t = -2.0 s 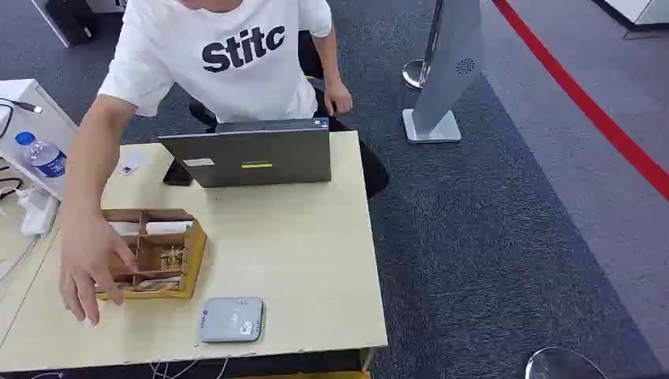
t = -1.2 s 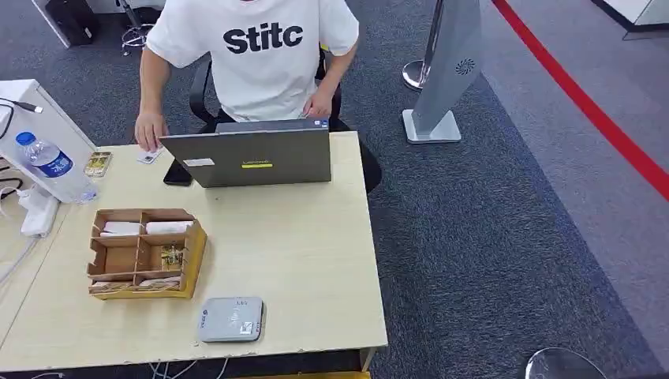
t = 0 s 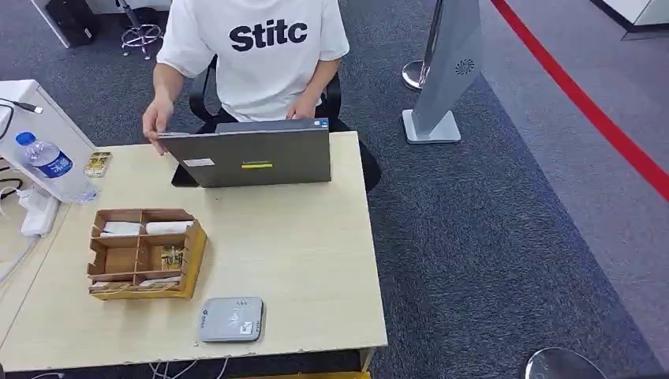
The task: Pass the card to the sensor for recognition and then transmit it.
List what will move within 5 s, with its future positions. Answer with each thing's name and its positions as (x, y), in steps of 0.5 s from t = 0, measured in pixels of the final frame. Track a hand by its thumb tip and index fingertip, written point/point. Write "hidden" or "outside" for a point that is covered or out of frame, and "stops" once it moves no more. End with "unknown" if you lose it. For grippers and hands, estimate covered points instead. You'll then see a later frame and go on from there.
white ID card: (174, 135) (72, 118) (89, 150) (130, 158) (149, 130) (148, 107) (151, 113) (179, 205) (173, 291) (170, 302) (198, 286)
human hand on the left: (162, 131)/(159, 139) (78, 104)/(72, 103) (99, 132)/(91, 133) (144, 142)/(135, 143) (165, 124)/(157, 123) (143, 99)/(128, 94) (138, 97)/(120, 98) (150, 135)/(140, 137) (156, 157)/(150, 157) stops
human hand on the right: (287, 116)/(294, 122) (292, 116)/(297, 122) (290, 115)/(295, 122) (290, 115)/(295, 122) (290, 115)/(295, 122) (291, 114)/(296, 121) (292, 115)/(297, 121) (301, 113)/(306, 119) (316, 98)/(320, 108) (322, 90)/(325, 103) (322, 90)/(325, 103)
left robot hand: outside outside (107, 181)/(10, 126) (124, 177)/(68, 101) (138, 141)/(125, 98) (136, 111)/(136, 98) (133, 113)/(136, 102) (160, 206)/(166, 195) (159, 300)/(162, 284) (160, 315)/(161, 297) (190, 297)/(192, 280)
right robot hand: outside outside outside outside outside outside outside outside outside (376, 369)/(390, 319) (368, 360)/(386, 304)

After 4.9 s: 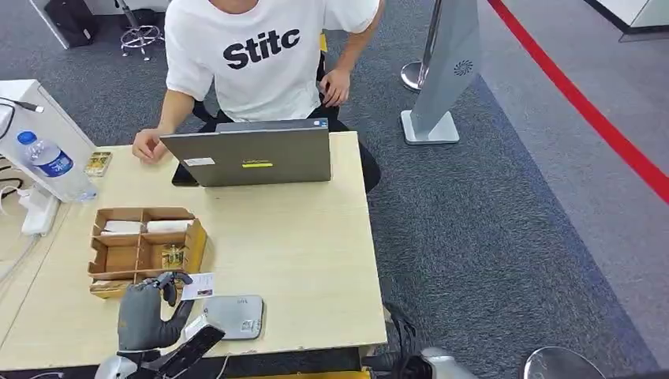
white ID card: (197, 286) (205, 286) (238, 273) (239, 304) (225, 318) (193, 295) (98, 217) (30, 146) (75, 91) (87, 133) (95, 166)
wooden organizer box: (147, 253) (147, 253) (145, 254) (131, 271) (133, 270) stops
yellow patterned card: (158, 286) (158, 286) (156, 287) (142, 306) (144, 305) stops
human hand on the left: (157, 157)/(151, 157) (152, 150)/(144, 154) (134, 210)/(114, 219) (122, 222)/(95, 233) (120, 220)/(83, 230) (119, 222)/(81, 228) (107, 206)/(74, 209) (45, 149)/(24, 141) (69, 95)/(61, 88) (92, 125)/(84, 130) (107, 161)/(91, 162)
left robot hand: (189, 297)/(190, 280) (195, 297)/(198, 280) (228, 284)/(231, 267) (227, 310)/(231, 296) (214, 328)/(218, 312) (183, 304)/(186, 286) (87, 227)/(88, 208) (6, 168)/(6, 152) outside (37, 220)/(0, 178) (110, 319)/(93, 241)
right robot hand: (368, 360)/(386, 305) (367, 358)/(385, 303) (366, 356)/(386, 299) (383, 354)/(414, 308) (443, 347)/(502, 334) outside outside outside outside outside outside

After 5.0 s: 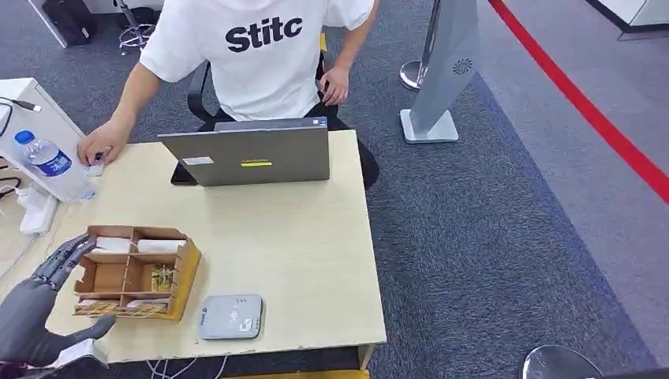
white ID card: (95, 166) (112, 152) (144, 164) stops
yellow patterned card: (147, 308) (147, 308) (147, 308) (147, 308) (147, 308) (147, 308) (147, 308) (147, 308) (147, 308) (147, 300) (140, 282)
human hand on the left: (107, 161)/(91, 162) (114, 147)/(103, 148) (102, 171)/(79, 163) (136, 133)/(117, 136) (142, 135)/(128, 137) (147, 136)/(140, 139) (144, 149)/(139, 150) (126, 178)/(120, 177) (109, 207)/(100, 204) (112, 207)/(103, 204) (109, 205)/(99, 208)
left robot hand: (110, 319)/(93, 241) (97, 333)/(94, 255) (83, 337)/(89, 261) (124, 329)/(135, 260) (136, 327)/(146, 260) (149, 326)/(157, 261) (153, 323)/(160, 268) (145, 319)/(151, 285) (138, 315)/(141, 302) (133, 303)/(135, 289) (121, 286)/(122, 271)

